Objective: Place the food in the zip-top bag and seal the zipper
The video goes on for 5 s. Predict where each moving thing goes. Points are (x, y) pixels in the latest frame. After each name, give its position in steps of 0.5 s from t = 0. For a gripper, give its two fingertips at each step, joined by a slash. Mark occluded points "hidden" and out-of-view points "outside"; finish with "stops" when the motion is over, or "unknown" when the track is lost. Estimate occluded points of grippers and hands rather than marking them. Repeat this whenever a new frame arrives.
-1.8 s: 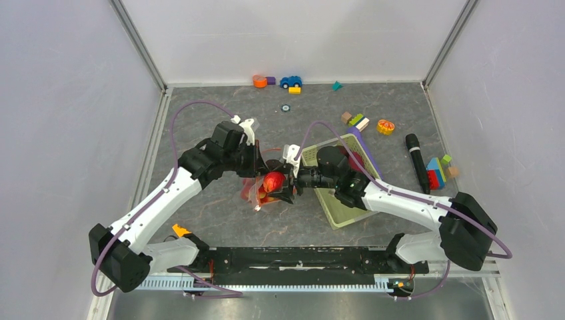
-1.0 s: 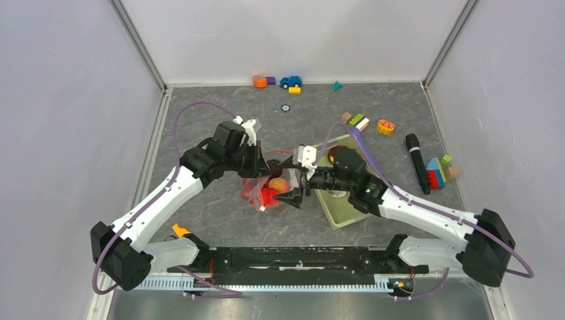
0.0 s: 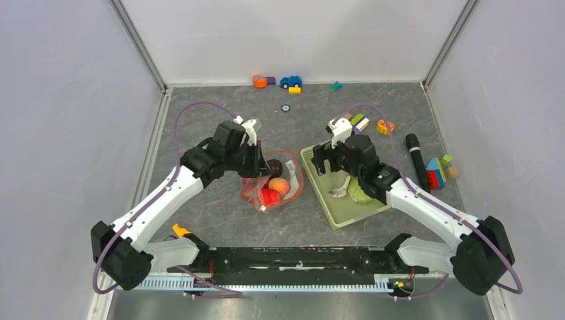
dark red apple: hidden hidden hidden hidden hidden hidden (317, 147) (298, 162) (271, 173) (272, 172) (275, 171)
robot's right gripper: (312, 159)/(334, 147) (321, 158)/(344, 148) (325, 158)/(346, 148) (328, 157)/(346, 149) (329, 151)/(348, 144) (318, 145)/(337, 136) (312, 150)/(329, 137) (296, 176)/(302, 156) (270, 187)/(272, 163) (272, 182)/(278, 160) (268, 179)/(277, 157)

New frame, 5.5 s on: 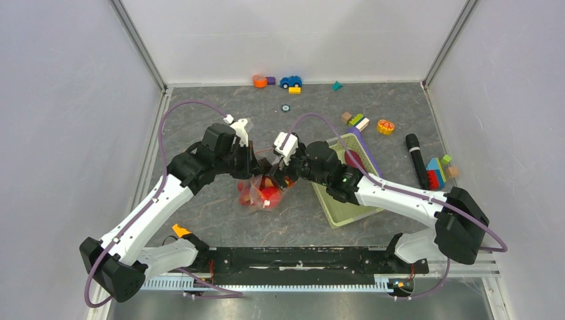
clear zip-top bag with orange zipper: (267, 179) (268, 179) (268, 179) (268, 179) (277, 165) (272, 165) stops
bright red fruit: (270, 196) (271, 197) (270, 198) (270, 199) (282, 190) (273, 189) stops
orange peach: (273, 185) (274, 184) (274, 184) (274, 184) (283, 168) stops
dark brown round fruit: (264, 166) (264, 166) (265, 166) (265, 167) (285, 157) (280, 157) stops
dark red apple: (282, 176) (283, 178) (283, 179) (283, 179) (267, 180) stops
robot's left gripper: (263, 172)/(263, 172) (263, 171)/(263, 171) (262, 171)/(262, 171) (262, 171)/(262, 171) (257, 166)/(257, 166) (251, 165)/(251, 165) (251, 166)/(251, 166) (253, 167)/(253, 167) stops
robot's right gripper: (267, 174)/(280, 151) (269, 168)/(284, 142) (289, 165)/(303, 154) (292, 170)/(292, 170) (282, 144)/(282, 144) (285, 151)/(285, 151) (274, 156)/(288, 138) (311, 137)/(335, 121) (325, 156)/(349, 147) (333, 169)/(354, 160) (340, 162)/(358, 154)

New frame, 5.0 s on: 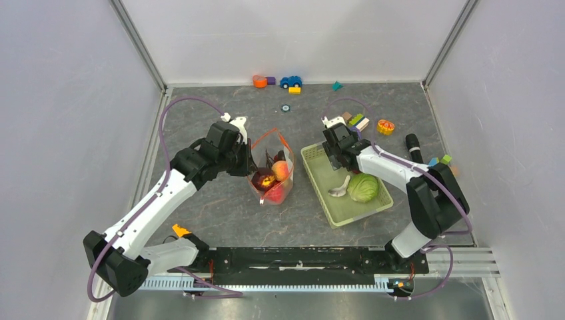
purple sweet potato: (354, 162) hidden hidden hidden hidden (290, 143) (272, 153) (271, 156) stops
robot's right gripper: (341, 161)/(358, 154) (346, 162)/(360, 155) (348, 161)/(359, 156) (340, 149)/(352, 145) (319, 138)/(330, 130) (289, 149)/(294, 136) (268, 162)/(272, 148) (271, 163)/(278, 150) (269, 172)/(281, 147) (278, 155)/(297, 131) (326, 143)/(352, 137)

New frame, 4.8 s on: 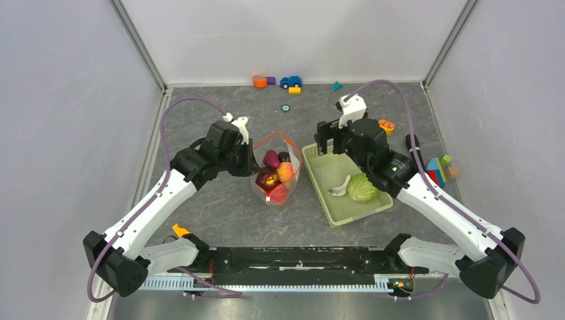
green cabbage: (363, 187) (363, 187) (363, 187) (363, 187) (364, 179) (358, 152) (341, 135) (306, 141) (287, 153) (278, 167) hidden
robot's right gripper: (315, 135)/(341, 126) (342, 171)/(368, 169) (351, 185)/(375, 183) (360, 184)/(369, 183) (367, 179)/(367, 179) (363, 151)/(363, 151) (351, 132)/(351, 132) (311, 143)/(311, 143) (286, 157)/(286, 157) (284, 164)/(284, 164) (285, 157)/(285, 157)

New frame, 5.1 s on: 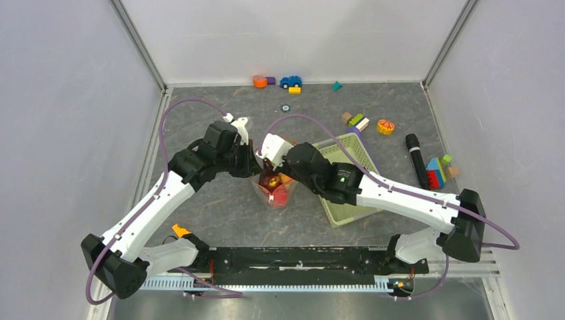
white garlic bulb: hidden hidden (340, 188) (340, 188) (340, 188) (340, 188) (340, 188) (341, 182) (343, 169) (328, 146) (286, 164)
robot's right gripper: (287, 155)/(287, 155) (286, 163)/(295, 150) (281, 160)/(301, 134) (317, 138)/(344, 130) (331, 165)/(356, 163) (336, 182)/(358, 183) (342, 181)/(353, 182) (345, 183)/(349, 183) (349, 163)/(349, 163) (328, 130)/(329, 130) (276, 153)/(276, 152)

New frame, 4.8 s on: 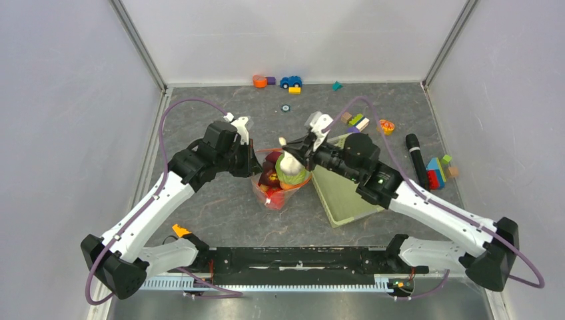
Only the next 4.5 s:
clear zip-top bag with orange zipper: (280, 178) (279, 178) (278, 179) (278, 179) (279, 178) (280, 176) (283, 164) (293, 148) (300, 142) (302, 145)
bright red fruit: (275, 197) (275, 198) (275, 199) (275, 200) (275, 200) (275, 200) (277, 191) (282, 172) (285, 165) (288, 167)
orange peach: (287, 181) hidden hidden hidden hidden hidden (292, 175) (299, 165) (305, 160) (306, 162)
dark red apple: (269, 177) (269, 177) (269, 178) (269, 178) (270, 179) (271, 180) (275, 166) (285, 146) (293, 138) (296, 140)
purple sweet potato: (275, 160) hidden hidden hidden (275, 160) (275, 161) (278, 152) hidden hidden (299, 135)
green cabbage: (291, 168) hidden (291, 168) (291, 168) (290, 168) (288, 168) (290, 156) (303, 141) (312, 136) (313, 139)
white garlic bulb: (290, 160) (279, 172) (273, 185) (276, 193) (278, 193) (279, 193) (283, 183) (291, 163) (296, 155) (298, 158)
robot's left gripper: (262, 170)/(262, 170) (262, 170)/(262, 170) (262, 170)/(262, 170) (263, 170)/(263, 170) (263, 170)/(263, 170) (265, 171)/(267, 171) (253, 157)/(273, 162) (265, 169)/(283, 181) (266, 153)/(283, 166) (275, 150)/(284, 158)
robot's right gripper: (284, 144)/(284, 144) (267, 160)/(267, 159) (266, 169)/(268, 165) (264, 173)/(280, 151) (279, 149)/(299, 131) (289, 147)/(290, 145) (297, 126)/(297, 126) (322, 114)/(322, 114) (324, 118)/(324, 118) (322, 124)/(322, 124)

